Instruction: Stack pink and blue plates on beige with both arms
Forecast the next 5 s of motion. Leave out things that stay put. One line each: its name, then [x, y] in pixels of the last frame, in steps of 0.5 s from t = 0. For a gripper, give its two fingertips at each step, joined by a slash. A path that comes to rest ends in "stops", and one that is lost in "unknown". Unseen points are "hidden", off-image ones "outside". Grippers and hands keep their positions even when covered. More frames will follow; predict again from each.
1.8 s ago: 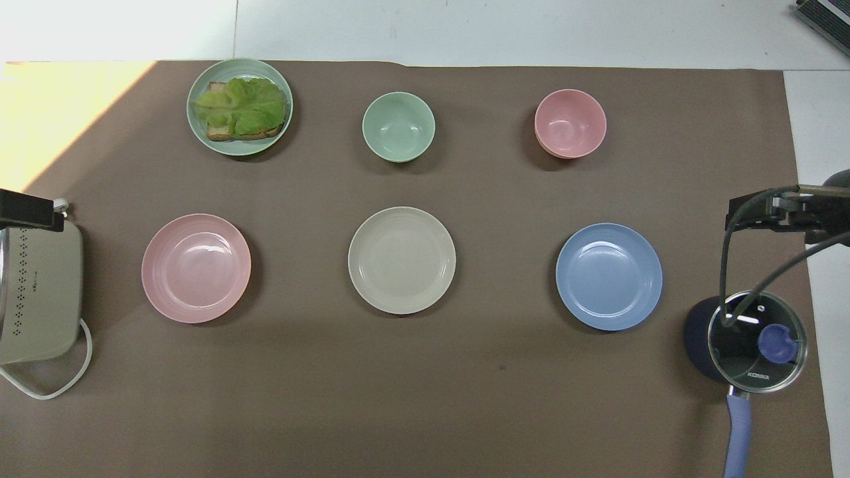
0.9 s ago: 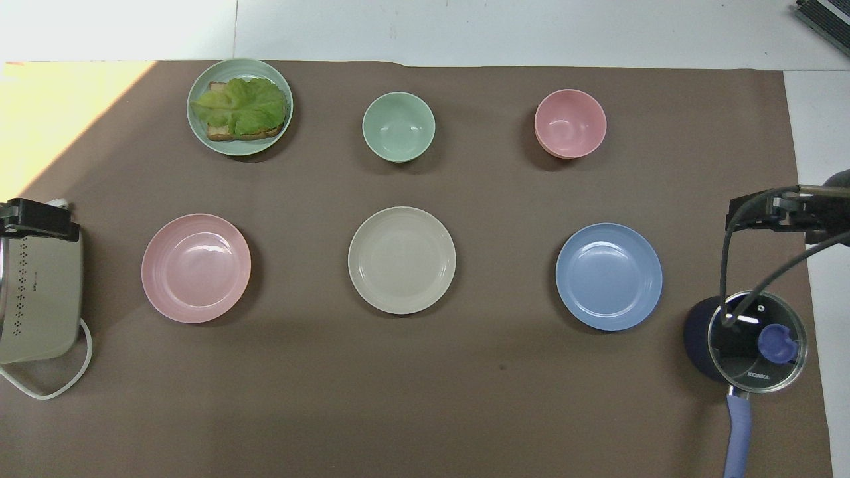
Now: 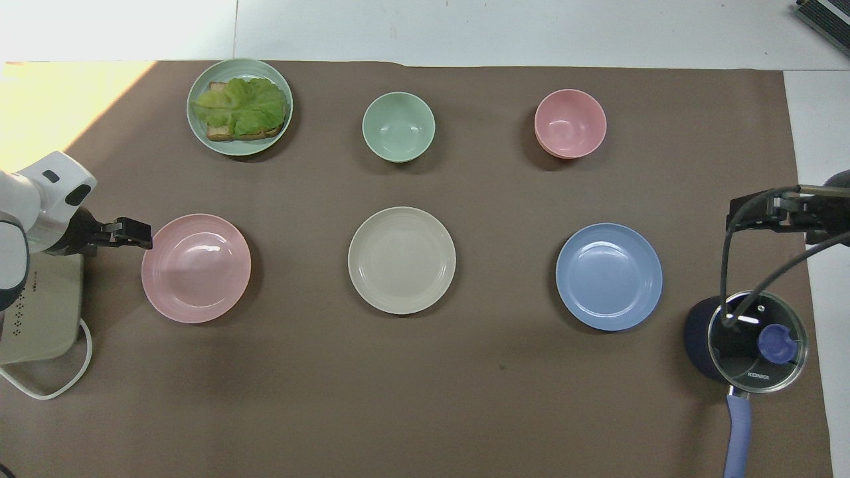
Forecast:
pink plate: [197, 268] [197, 268] [197, 268] [199, 264] [261, 253] [351, 255] [400, 260] stops
robot's left gripper: [145, 241]/[92, 249] [166, 254]/[119, 263] [162, 261]/[133, 267] [146, 268]/[143, 269] [178, 261]/[176, 261] [316, 264]/[313, 264] [356, 271]/[340, 275] [308, 219]/[260, 237] [158, 189]/[97, 200] [112, 179]/[41, 185] [113, 180]/[42, 186]
robot's right gripper: [808, 234]/[732, 223] [810, 235]/[734, 223] [810, 235]/[734, 223] [810, 235]/[734, 223] [810, 235]/[734, 224] [810, 237]/[734, 226] [810, 237]/[734, 226] [812, 232]/[737, 220] [753, 230]/[690, 220] [696, 236]/[643, 229] [684, 255]/[636, 254]

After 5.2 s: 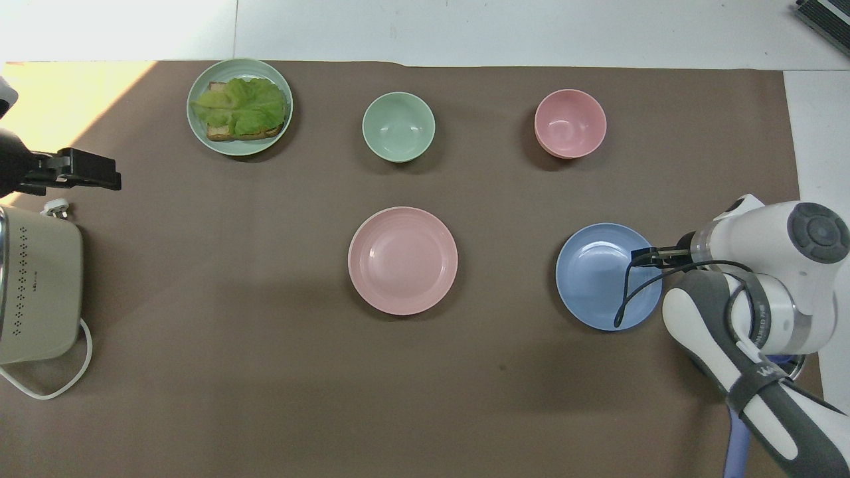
blue plate: [608, 276] [608, 276] [608, 276] [603, 250] [536, 227] [443, 244] [413, 253] [404, 258] stops
robot's right gripper: [686, 262]/[638, 261] [671, 270]/[638, 270] [662, 271]/[651, 271] [653, 252]/[652, 252] [592, 228]/[590, 228] [492, 249]/[490, 249] [463, 258]/[461, 257] [478, 249]/[450, 246] [530, 233]/[479, 224] [692, 216]/[634, 199] [819, 228]/[744, 211]

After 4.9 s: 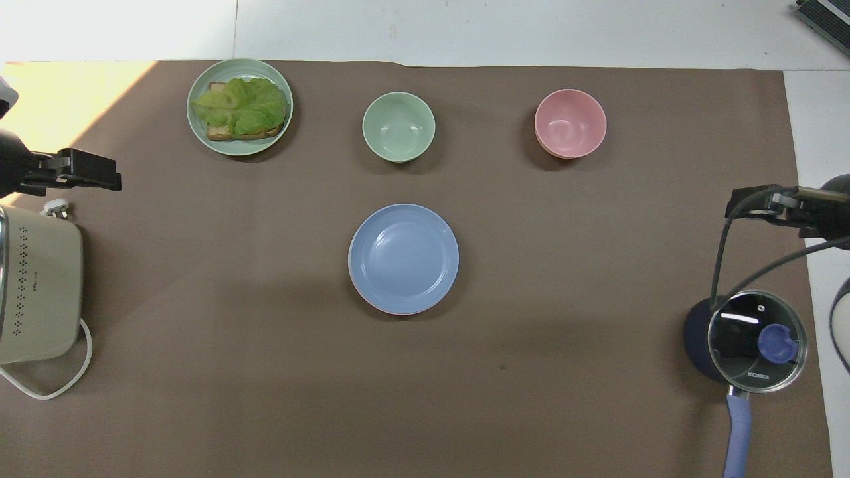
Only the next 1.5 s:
robot's right gripper: [802, 228]/[731, 211] [835, 222]/[755, 205] [815, 231]/[737, 216] [814, 237]/[736, 226]

